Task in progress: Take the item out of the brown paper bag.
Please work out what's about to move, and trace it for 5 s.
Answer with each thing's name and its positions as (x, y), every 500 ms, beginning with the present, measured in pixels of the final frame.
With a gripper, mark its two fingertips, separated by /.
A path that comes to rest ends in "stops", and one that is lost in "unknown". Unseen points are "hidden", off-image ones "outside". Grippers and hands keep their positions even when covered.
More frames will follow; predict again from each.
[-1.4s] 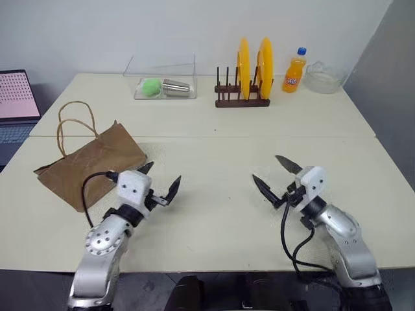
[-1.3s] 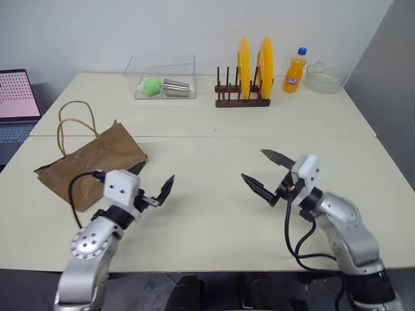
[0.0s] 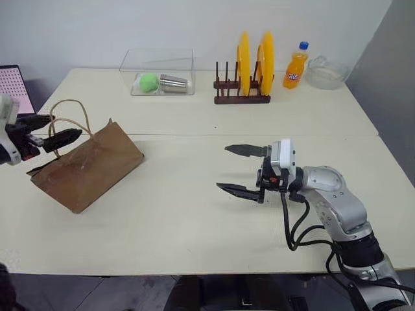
brown paper bag: (91, 165) (89, 164) (96, 152) (129, 135) (184, 132) (210, 127) (211, 128) (206, 131) (203, 132) (202, 133) (199, 135)
left gripper: (55, 117)/(82, 132) (65, 112)/(75, 122) (93, 94)/(92, 99) (144, 68)/(145, 73) (209, 65)/(209, 70) (240, 62)/(240, 66) (241, 69)/(240, 73) (234, 78)/(233, 82) (224, 80)/(223, 84) (211, 78)/(210, 82) (205, 80)/(205, 85)
right gripper: (224, 148)/(216, 184) (227, 149)/(217, 184) (232, 150)/(221, 184) (245, 155)/(231, 188) (259, 168)/(244, 198) (271, 170)/(253, 198) (276, 165)/(257, 191) (278, 160)/(258, 185) (278, 156)/(257, 180) (274, 149)/(253, 173) (269, 146)/(249, 170)

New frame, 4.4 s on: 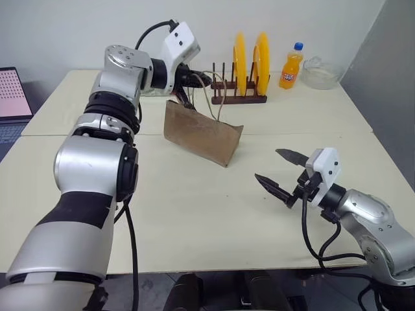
brown paper bag: (202, 133) (201, 134) (191, 137) (191, 137) (191, 137) (191, 137) (190, 140) (187, 144) (182, 146) (180, 176) (181, 174)
left gripper: (212, 78)/(211, 82) (206, 78)/(205, 82) (200, 87)/(203, 97) (178, 83)/(185, 111) (156, 110)/(170, 134) (136, 137)/(158, 157) (141, 150)/(159, 173) (150, 167)/(162, 192) (141, 201)/(143, 232) (125, 189)/(125, 221) (154, 192)/(147, 224)
right gripper: (275, 150)/(254, 174) (270, 146)/(249, 170) (267, 146)/(247, 170) (265, 150)/(247, 177) (249, 122)/(240, 138) (230, 84)/(231, 88) (220, 112)/(221, 116) (211, 132)/(213, 135) (207, 159)/(207, 162) (207, 170)/(208, 172) (217, 181)/(218, 184)

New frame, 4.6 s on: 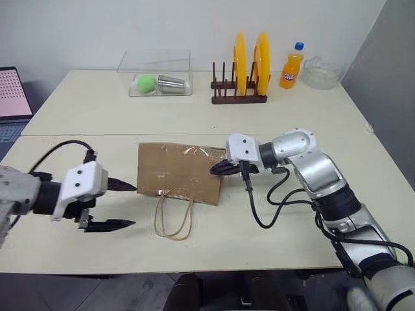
brown paper bag: (181, 174) (181, 175) (181, 176) (181, 175) (182, 173) (182, 166) (183, 163) (184, 159) stops
left gripper: (137, 189)/(136, 222) (158, 192)/(150, 224) (178, 195)/(163, 226) (181, 206)/(173, 221) (188, 195)/(187, 199) (191, 180)/(190, 184) (194, 173)/(193, 176) (196, 165)/(195, 168) (205, 139)/(204, 142) (196, 106)/(196, 110) (193, 108)/(192, 112)
right gripper: (210, 170)/(211, 172) (219, 184)/(220, 187) (228, 198)/(229, 201) (231, 190)/(230, 202) (231, 184)/(228, 221) (205, 206)/(215, 239) (194, 205)/(201, 226) (183, 204)/(187, 213) (189, 209)/(191, 213) (190, 212)/(192, 215) (185, 193)/(187, 197)

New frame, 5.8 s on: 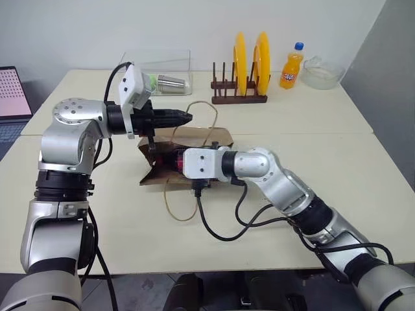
cola bottle with red label: (187, 160) (187, 162) (188, 164) (188, 165) (187, 168) (186, 167) (237, 151) (289, 134) (294, 149) (292, 153) (291, 154)
right gripper: (172, 154)/(173, 162) (167, 156)/(168, 167) (169, 157)/(170, 172) (169, 158)/(171, 174) (174, 160)/(175, 177) (188, 158)/(190, 178) (243, 143)/(239, 162) (297, 129)/(289, 147) (303, 143)/(298, 159) (308, 129)/(307, 158) (270, 137)/(256, 166)

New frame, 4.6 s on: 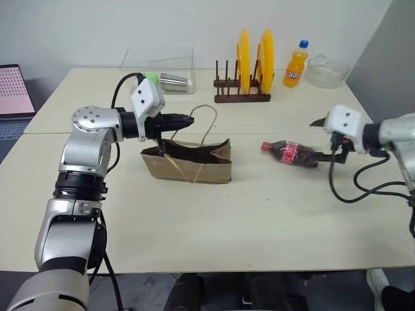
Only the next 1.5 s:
brown paper bag: (189, 161) (188, 155) (189, 152) (189, 150)
left gripper: (195, 119)/(193, 122) (189, 108)/(192, 120) (155, 110)/(170, 126) (102, 122)/(132, 131)
right gripper: (309, 125)/(310, 157) (260, 140)/(242, 168) (259, 140)/(236, 165) (280, 132)/(254, 152)

